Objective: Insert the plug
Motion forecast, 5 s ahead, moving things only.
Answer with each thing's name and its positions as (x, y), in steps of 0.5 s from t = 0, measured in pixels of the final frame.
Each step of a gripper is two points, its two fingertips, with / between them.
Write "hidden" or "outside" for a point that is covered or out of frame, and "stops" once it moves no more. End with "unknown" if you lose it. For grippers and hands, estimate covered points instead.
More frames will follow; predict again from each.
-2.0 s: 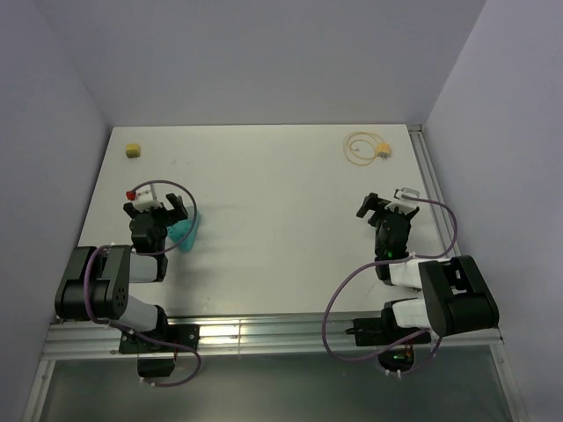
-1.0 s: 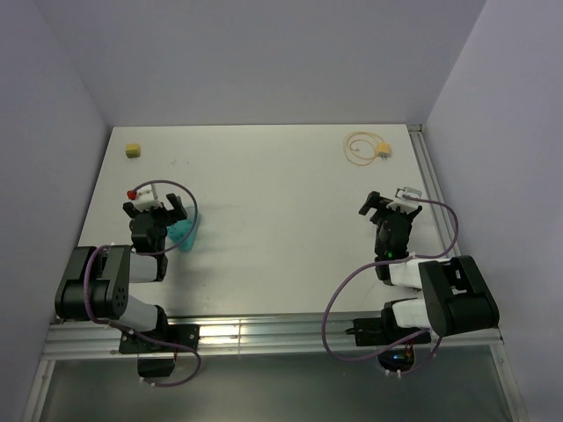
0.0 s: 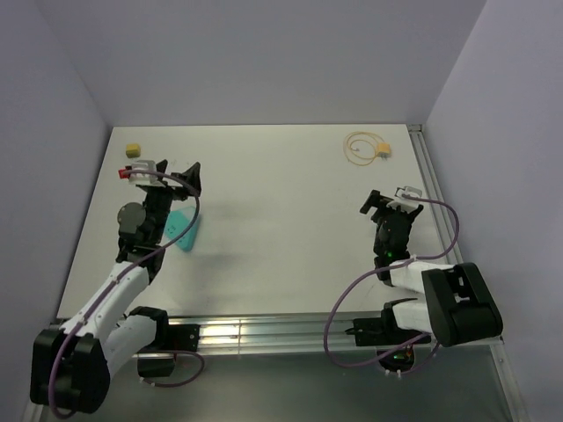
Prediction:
pink plug adapter: hidden hidden (415, 280) (415, 280) (415, 280) (415, 280) (415, 280) (414, 279) (410, 271) (395, 251) (338, 219)
robot's left gripper: (167, 161)/(197, 163) (163, 181)/(186, 175) (176, 194)/(195, 180) (211, 190)/(232, 193) (229, 195)/(249, 197) (252, 209)/(269, 212) (253, 209)/(270, 212) (254, 209)/(270, 211) (254, 208)/(271, 211) (260, 211)/(275, 213) (269, 216)/(284, 218)
robot's right gripper: (373, 192)/(401, 201) (364, 187)/(394, 194) (387, 172)/(414, 189) (401, 206)/(423, 230) (410, 244)/(424, 272) (414, 260)/(423, 288) (417, 261)/(425, 288) (412, 265)/(420, 288) (409, 261)/(416, 278) (398, 240)/(408, 255) (325, 208)/(339, 214)

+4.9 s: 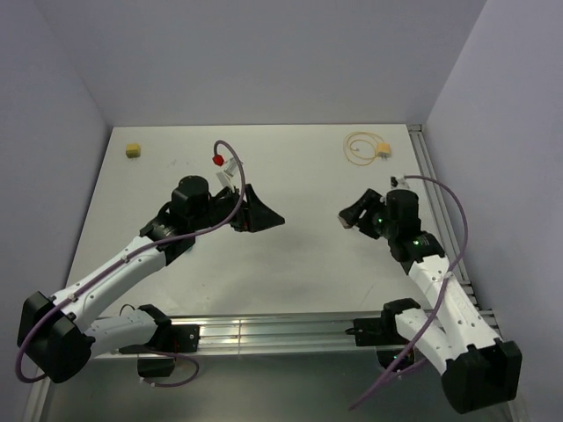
pink plug adapter: (347, 220) (302, 216) (282, 215) (280, 237) (279, 243) (278, 240) (275, 240) (271, 238) (269, 236) (262, 240) (258, 245)
robot's left gripper: (269, 218)/(284, 219) (259, 215)/(274, 218) (260, 217)/(271, 226) (261, 222)/(265, 254) (267, 220)/(273, 255) (271, 222)/(277, 253) (275, 226)/(280, 253) (277, 236)/(279, 248) (274, 233)/(277, 247) (266, 236)/(268, 252) (261, 238)/(263, 256)
robot's right gripper: (342, 213)/(356, 221) (289, 211)/(302, 214) (276, 214)/(289, 214) (275, 238)/(286, 233) (274, 244)/(284, 239) (273, 241)/(283, 236) (270, 242)/(280, 237) (267, 240)/(278, 236) (266, 238)/(277, 234) (268, 237)/(281, 229) (272, 246)/(279, 241)

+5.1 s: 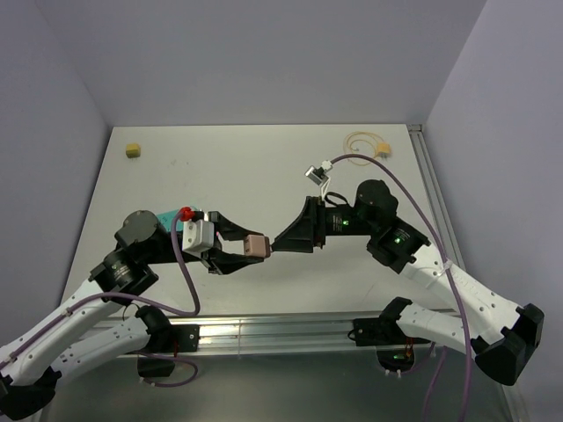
pink plug adapter: (257, 246) (258, 246) (256, 250) (254, 251) (253, 256) (248, 254) (241, 244) (220, 218) (199, 204) (194, 196) hidden
robot's left gripper: (263, 239)/(264, 257) (266, 239)/(266, 258) (264, 241)/(264, 261) (259, 235)/(260, 263) (254, 230)/(257, 268) (255, 241)/(256, 264) (250, 234)/(254, 252) (219, 215)/(231, 224) (186, 204)/(200, 203) (188, 199)/(199, 194) (154, 204)/(161, 191)
robot's right gripper: (272, 245)/(275, 240) (267, 244)/(265, 240) (259, 248)/(257, 246) (259, 247)/(257, 246) (258, 251)/(257, 251) (252, 248)/(252, 248) (247, 239)/(250, 237) (249, 207)/(262, 207) (222, 196)/(233, 197) (221, 194)/(230, 195) (211, 189)/(219, 189)

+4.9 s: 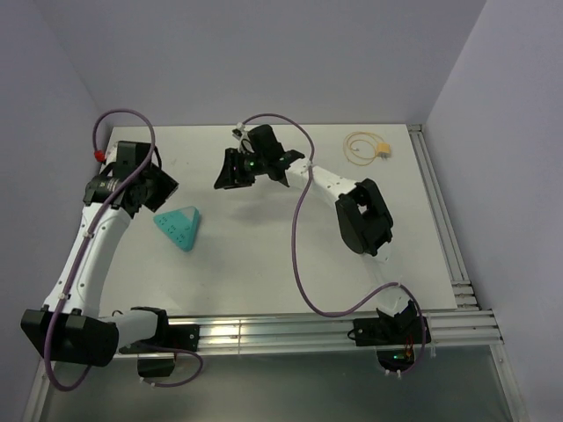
pink plug adapter: hidden (135, 212) (133, 220) hidden hidden hidden hidden hidden (213, 191) hidden hidden
teal triangular power strip: (180, 227) (180, 227) (180, 227) (180, 227) (180, 227) (180, 227) (177, 226) (194, 226) (220, 221) (230, 221) (230, 222)
robot's left gripper: (164, 198)/(174, 187) (140, 220)/(140, 207) (135, 228)/(137, 215) (129, 205)/(137, 193) (137, 193)/(147, 183) (138, 193)/(149, 184) (142, 192)/(154, 185) (163, 185)/(176, 181) (198, 184)/(210, 189) (206, 207)/(214, 216) (207, 212)/(215, 221)
robot's right gripper: (214, 187)/(223, 188) (202, 196)/(210, 196) (195, 198)/(207, 198) (194, 202)/(206, 203) (191, 211)/(201, 213) (188, 214)/(197, 216) (187, 212)/(193, 213) (198, 214)/(203, 216) (241, 201)/(246, 203) (241, 206)/(245, 207) (241, 206)/(245, 208)

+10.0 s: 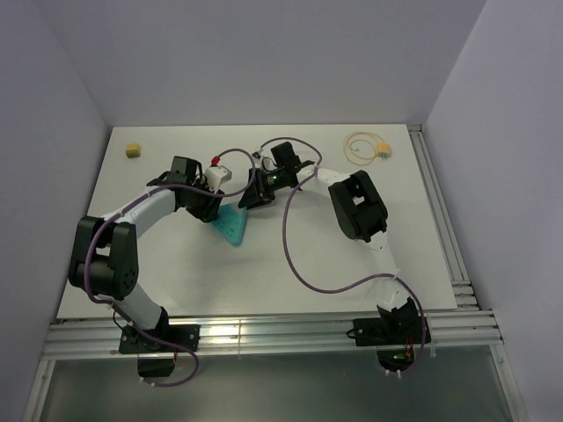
pink plug adapter: hidden hidden hidden hidden (206, 215) (199, 211) (195, 209) stops
teal triangular power strip: (229, 222) (229, 221) (229, 221) (225, 223) (222, 224) (215, 223) stops
robot's left gripper: (208, 212)/(217, 219) (210, 211)/(218, 217) (209, 210)/(218, 217) (200, 212)/(220, 227) (179, 188)/(207, 198) (169, 179)/(199, 182) (177, 202)/(203, 201) (182, 223)/(204, 217) (183, 231)/(205, 221) (181, 231)/(202, 224) (178, 230)/(199, 225)
robot's right gripper: (239, 207)/(244, 209) (239, 207)/(244, 208) (239, 206)/(244, 208) (235, 208)/(239, 209) (233, 210)/(237, 212) (225, 209)/(231, 212) (226, 208)/(244, 213) (259, 233)/(282, 236) (277, 216)/(304, 219) (335, 153)/(356, 168) (357, 130)/(376, 145)

